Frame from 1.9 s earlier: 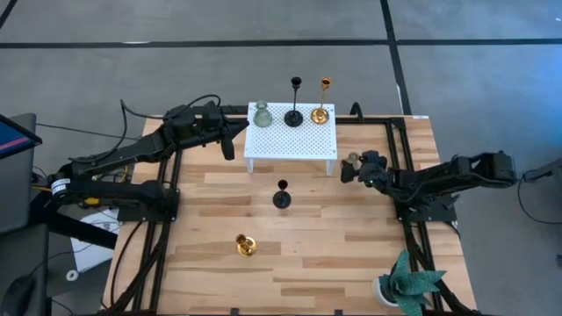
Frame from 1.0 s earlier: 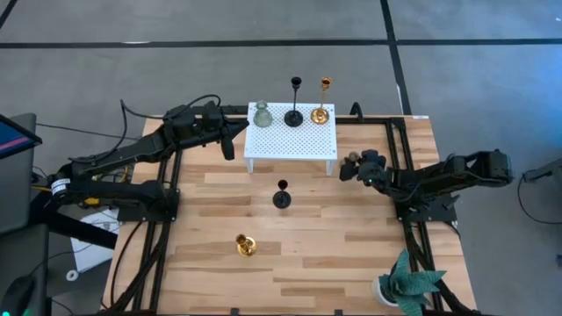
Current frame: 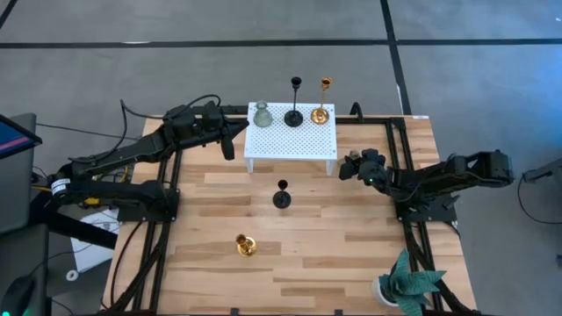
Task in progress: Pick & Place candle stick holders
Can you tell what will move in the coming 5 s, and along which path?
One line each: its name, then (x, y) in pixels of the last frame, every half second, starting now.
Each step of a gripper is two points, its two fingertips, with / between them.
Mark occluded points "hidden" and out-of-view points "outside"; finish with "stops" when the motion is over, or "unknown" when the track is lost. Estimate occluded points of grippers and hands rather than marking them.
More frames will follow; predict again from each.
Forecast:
green glass candle holder: (350, 162) (355, 154) (361, 145) (358, 132) (343, 121) (304, 124) (276, 133) (262, 136) stops
robot's left gripper: (248, 123)/(249, 123) (248, 123)/(249, 123) (248, 123)/(249, 123) (248, 123)/(249, 123) (248, 123)/(248, 123) (248, 121)/(248, 122) (247, 121)/(248, 122) (246, 119)/(247, 120) (246, 119)/(247, 120) (247, 120)/(247, 120) (250, 137)/(250, 137)
robot's right gripper: (345, 158)/(350, 157) (346, 155)/(351, 154) (356, 143)/(362, 141) (359, 124)/(365, 122) (339, 116)/(345, 113) (296, 121)/(301, 117) (267, 129)/(271, 124) (255, 133)/(258, 128) stops

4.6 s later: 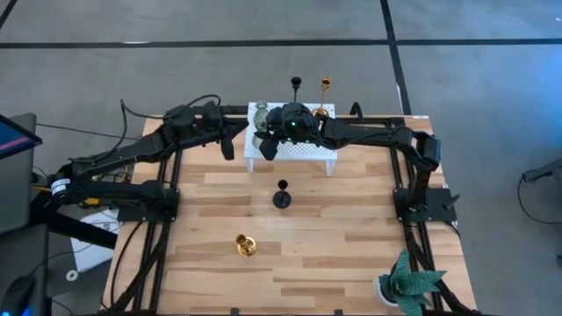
robot's left gripper: (248, 123)/(248, 124) (250, 138)/(250, 138) stops
robot's right gripper: (255, 132)/(258, 127) (257, 136)/(260, 130) (258, 137)/(260, 131) (263, 136)/(266, 130) (262, 137)/(267, 128) (262, 136)/(267, 129) (261, 138)/(268, 127) (265, 136)/(272, 123) (276, 142)/(282, 129) (274, 147)/(274, 147) (272, 137)/(272, 137)

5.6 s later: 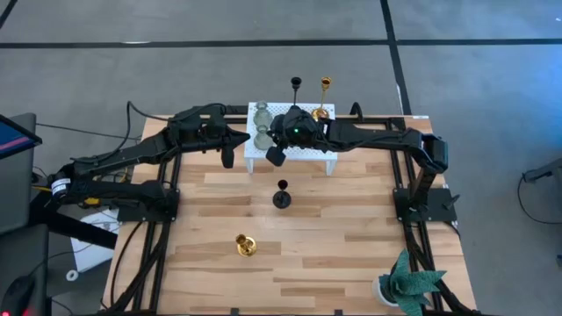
robot's right gripper: (267, 133)/(267, 133) (268, 136)/(268, 136) (286, 138)/(286, 138) (305, 157)/(305, 157) (315, 185)/(315, 185) (317, 204)/(317, 204) (305, 207)/(305, 207) (300, 207)/(300, 207) (291, 197)/(291, 197) (285, 199)/(289, 190) (281, 199)/(286, 187)

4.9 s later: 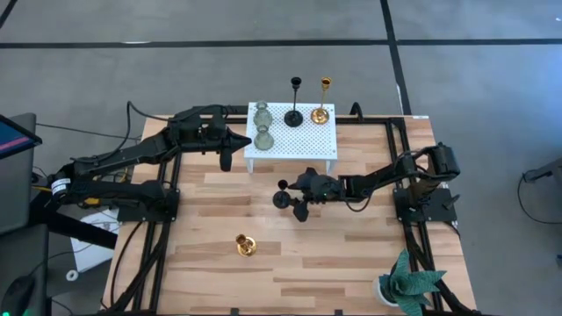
black candlestick holder: (282, 195) (282, 195) (282, 195) (276, 197) (271, 187) (286, 147) (291, 134) stops
robot's right gripper: (282, 200)/(286, 188) (277, 195)/(280, 184) (279, 192)/(280, 188) (274, 190)/(274, 190) (268, 181)/(268, 181) (288, 141)/(288, 141) (290, 125)/(290, 125) stops

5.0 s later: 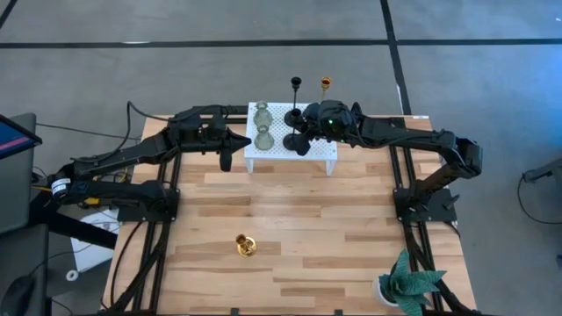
robot's left gripper: (251, 141)/(251, 142) (251, 141)/(251, 142) (251, 141)/(251, 142) (250, 141)/(251, 142) (237, 167)/(237, 167) (232, 192)/(232, 192) (235, 217)/(235, 217) (227, 229)/(227, 229) (229, 231)/(229, 231) (231, 234)/(231, 234) (232, 236)/(232, 236)
robot's right gripper: (292, 124)/(292, 124) (290, 125)/(293, 122) (289, 129)/(296, 120) (311, 137)/(317, 127) (328, 157)/(328, 156) stops

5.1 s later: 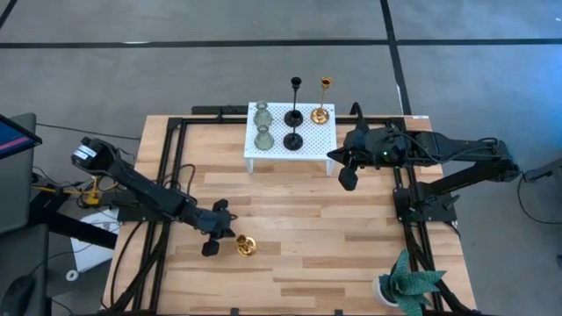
gold candlestick holder: (246, 245) (246, 245) (246, 245) (246, 245) (246, 245) (245, 236) (243, 221) (241, 207) (254, 187) (270, 175) (270, 173)
robot's left gripper: (234, 236)/(234, 237) (236, 238)/(236, 239) (239, 237)/(238, 241) (246, 235)/(242, 248) (250, 238)/(248, 251) (250, 243)/(250, 247) (251, 240)/(251, 242) (245, 214)/(245, 215) (258, 191)/(258, 192) (274, 176)/(275, 177) (274, 174)/(274, 175)
robot's right gripper: (328, 155)/(328, 155) (328, 155)/(328, 155) (328, 155)/(328, 155) (328, 155)/(328, 155) (328, 155)/(328, 155) (328, 156)/(328, 156) (330, 156)/(330, 156) (331, 152)/(331, 152) (312, 160)/(312, 160) (289, 176)/(289, 176) (280, 166)/(280, 166)

